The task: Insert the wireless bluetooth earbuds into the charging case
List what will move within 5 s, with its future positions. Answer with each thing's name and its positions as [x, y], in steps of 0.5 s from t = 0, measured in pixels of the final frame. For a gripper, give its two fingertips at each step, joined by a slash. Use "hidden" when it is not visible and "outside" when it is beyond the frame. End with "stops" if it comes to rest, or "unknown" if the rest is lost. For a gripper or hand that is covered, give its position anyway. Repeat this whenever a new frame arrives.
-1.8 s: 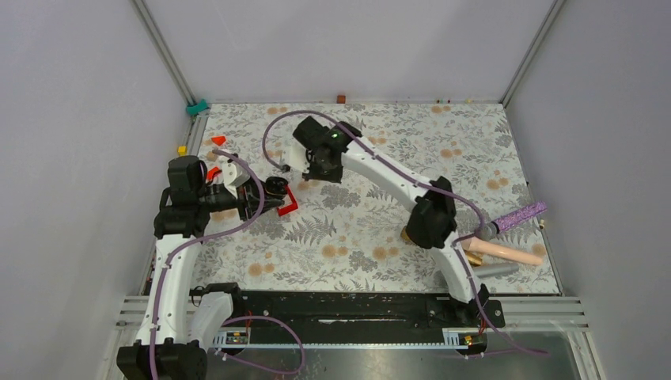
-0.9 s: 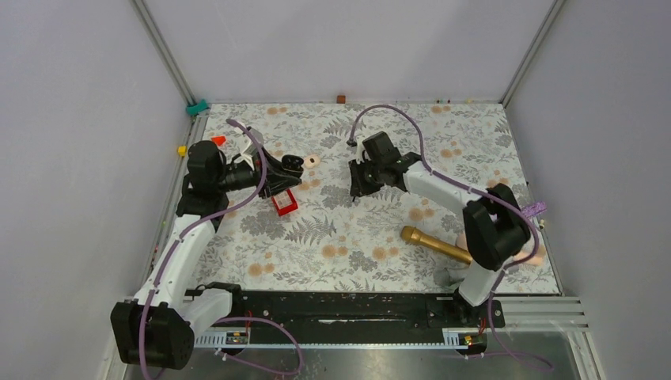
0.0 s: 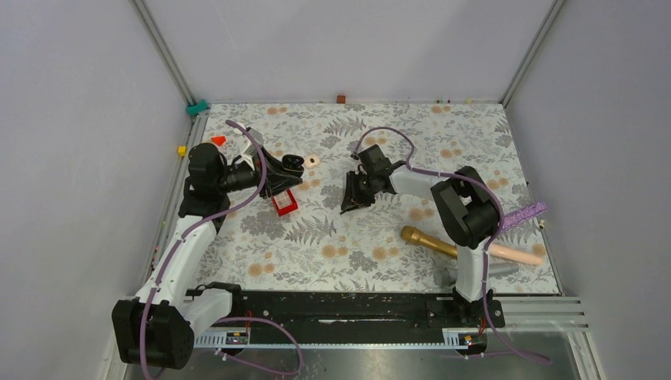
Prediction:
black charging case: [292, 164] [292, 164] [292, 164] [291, 164] [291, 164] [291, 164] [291, 163] [290, 163] [304, 172] [327, 186] [336, 204]
black wireless earbud: [343, 210] [343, 210] [343, 210] [343, 210] [342, 212] [342, 212] [341, 212] [339, 200] [352, 175] [351, 179] hidden
robot's left gripper: [300, 172]/[302, 178] [300, 172]/[302, 178] [299, 172]/[301, 177] [299, 172]/[301, 177] [299, 172]/[301, 177] [299, 172]/[301, 177] [298, 171]/[301, 177] [298, 171]/[301, 177] [309, 179]/[311, 184] [332, 197]/[333, 201] [341, 218]/[339, 223]
robot's right gripper: [342, 208]/[348, 209] [339, 208]/[346, 208] [336, 195]/[343, 195] [339, 206]/[345, 205] [341, 210]/[348, 210] [342, 210]/[348, 210] [341, 209]/[346, 209] [340, 200]/[344, 199] [355, 170]/[358, 166] [356, 174]/[358, 168] [347, 190]/[348, 184]

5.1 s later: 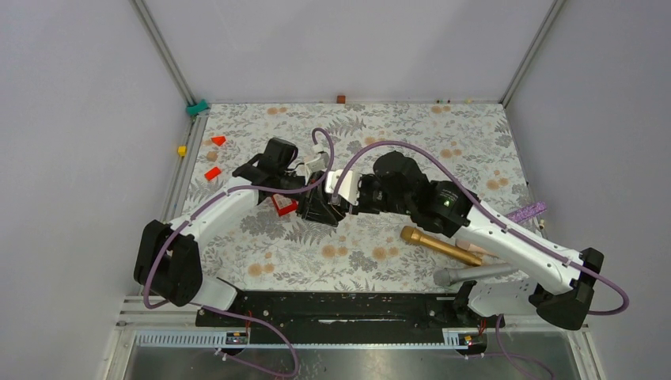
black charging case: [337, 210] [333, 212] [330, 214] [329, 213] [327, 209] [324, 209] [323, 215] [324, 219] [327, 211] [334, 215] [336, 215]
robot's right gripper: [347, 195]/[348, 188] [342, 194]/[343, 188] [338, 200]/[339, 194] [336, 199]/[337, 193] [334, 199]/[335, 195] [334, 199]/[335, 195] [334, 199]/[335, 194] [335, 205]/[337, 194] [363, 217]/[370, 176] [346, 200]/[364, 171] [344, 222]/[353, 187]

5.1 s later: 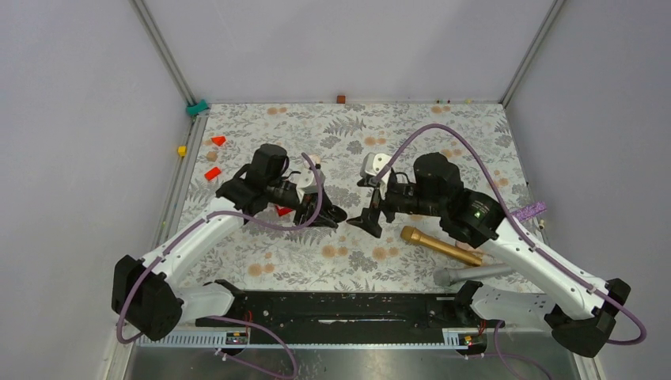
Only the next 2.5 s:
black charging case: [337, 215] [360, 176] [375, 161] [374, 159] [374, 153] [375, 152]
robot's left gripper: [341, 217]/[339, 224] [362, 183]/[364, 186] [376, 169]/[380, 169] [371, 170]/[379, 168] [354, 175]/[375, 171] [283, 123]/[306, 131]
robot's right gripper: [347, 218]/[357, 184] [401, 161]/[430, 142] [412, 161]/[443, 146] [411, 161]/[442, 147] [413, 160]/[445, 146] [435, 164]/[472, 152]

